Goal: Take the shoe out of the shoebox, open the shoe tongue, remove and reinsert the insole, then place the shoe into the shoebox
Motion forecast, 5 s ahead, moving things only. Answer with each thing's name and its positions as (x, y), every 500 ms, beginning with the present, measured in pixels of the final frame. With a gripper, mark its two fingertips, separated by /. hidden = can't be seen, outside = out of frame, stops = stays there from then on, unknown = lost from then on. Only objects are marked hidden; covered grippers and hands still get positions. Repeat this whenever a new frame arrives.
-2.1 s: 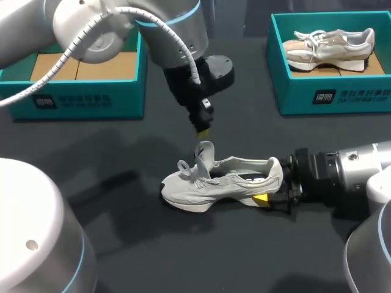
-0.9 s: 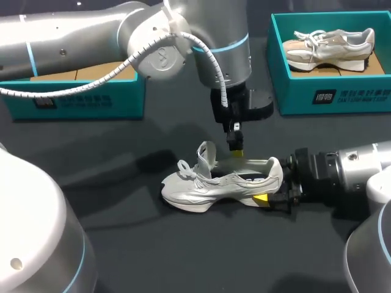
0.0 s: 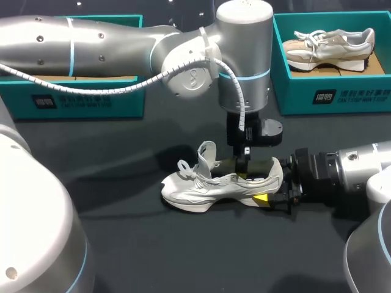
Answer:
blue and black insole: (222, 186) (222, 186) hidden hidden hidden (223, 182) (225, 173) (231, 167) (234, 168) (237, 170) (239, 170)
robot's left gripper: (242, 179)/(242, 179) (236, 190)/(236, 191) (235, 187)/(235, 196) (239, 186)/(238, 196) (237, 184)/(237, 186) (234, 175)/(234, 176) (232, 169)/(232, 170) (244, 156)/(244, 157) (253, 148)/(255, 161) (254, 151)/(259, 173) (257, 159)/(260, 174)

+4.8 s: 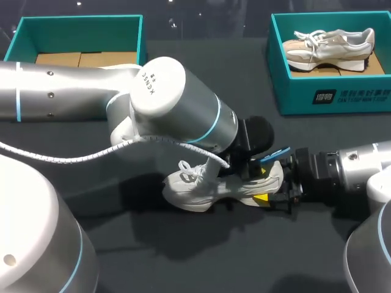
blue and black insole: (239, 170) (240, 168) (245, 161) (255, 149) (276, 124) (271, 115) (258, 109) (238, 104) (221, 110) (214, 113) (212, 113)
robot's left gripper: (257, 155)/(261, 172) (254, 160)/(258, 173) (265, 156)/(266, 158) (278, 142)/(279, 144) (301, 121)/(302, 123) (288, 113)/(288, 115) (281, 98)/(282, 100) (251, 93)/(252, 94) (235, 98)/(236, 99) (229, 101)/(229, 102) (228, 101)/(228, 102)

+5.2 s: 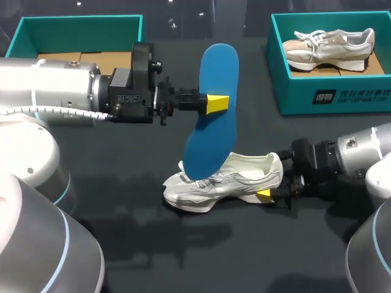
white sneaker: (223, 182) (223, 182) (224, 183) (224, 183) (224, 183) (224, 183) (224, 183) (224, 183) (225, 180) (227, 175) (228, 170)
robot's right gripper: (258, 196)/(258, 169) (270, 191)/(268, 163) (280, 189)/(278, 161) (279, 187)/(278, 158) (271, 181)/(270, 152) (257, 173)/(253, 143) (242, 176)/(239, 147) (238, 177)/(236, 159) (236, 172)/(236, 170) (243, 168)/(243, 167) (248, 168)/(248, 167)

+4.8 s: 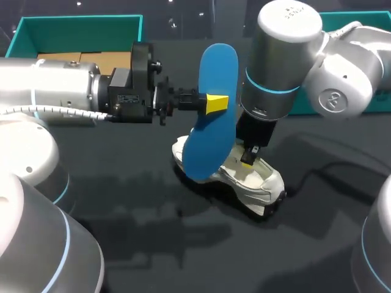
blue and black insole: (212, 113) (212, 113) (212, 113) (212, 113) (212, 113) (212, 113) (212, 113) (211, 107) (211, 93) (211, 93) (208, 95)
robot's left gripper: (227, 101)/(227, 102) (227, 101)/(227, 102) (227, 101)/(227, 102) (227, 101)/(227, 102) (227, 101)/(227, 102) (227, 101)/(227, 102) (227, 101)/(227, 102) (226, 99)/(226, 101) (226, 92)/(226, 94) (226, 93)/(226, 96) (221, 103)/(220, 105)
robot's right gripper: (246, 168)/(247, 167) (245, 169)/(245, 168) (244, 175)/(245, 174) (243, 178)/(245, 178) (241, 180)/(242, 180) (237, 182)/(242, 182) (227, 168)/(255, 168) (234, 159)/(261, 164) (249, 135)/(269, 149) (255, 128)/(270, 144) (250, 104)/(262, 126)

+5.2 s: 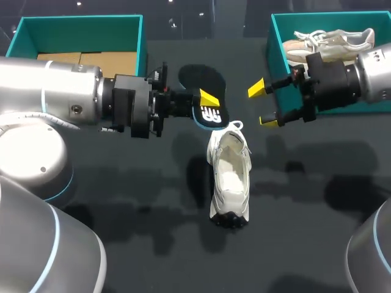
blue and black insole: (205, 96) (205, 99) (208, 104) (215, 98) (221, 99) (223, 102) (224, 107) (224, 112) stops
robot's left gripper: (218, 106)/(218, 108) (217, 110)/(217, 112) (218, 117)/(218, 118) (226, 110)/(226, 111) (232, 113)/(232, 114) (234, 114)/(234, 116) (233, 111)/(232, 119) (206, 93)/(199, 121) (195, 81)/(187, 110) (197, 51)/(176, 80) (207, 40)/(180, 68)
robot's right gripper: (248, 97)/(259, 121) (245, 95)/(254, 119) (240, 84)/(246, 109) (229, 85)/(234, 109) (221, 91)/(224, 103) (219, 97)/(220, 104) (219, 102)/(219, 103) (220, 113)/(220, 115) stops

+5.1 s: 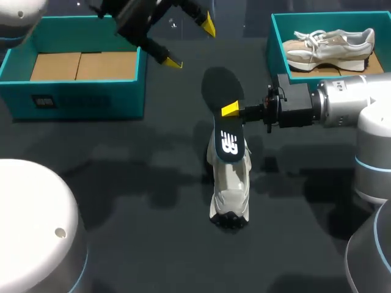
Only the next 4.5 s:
robot's left gripper: (212, 37)/(183, 65) (240, 35)/(201, 53) (244, 39)/(201, 46) (248, 41)/(206, 44) (251, 33)/(208, 40) (226, 45)/(186, 60) (205, 52)/(170, 74) (197, 56)/(169, 82) (188, 75)/(166, 103) (183, 76)/(174, 107)

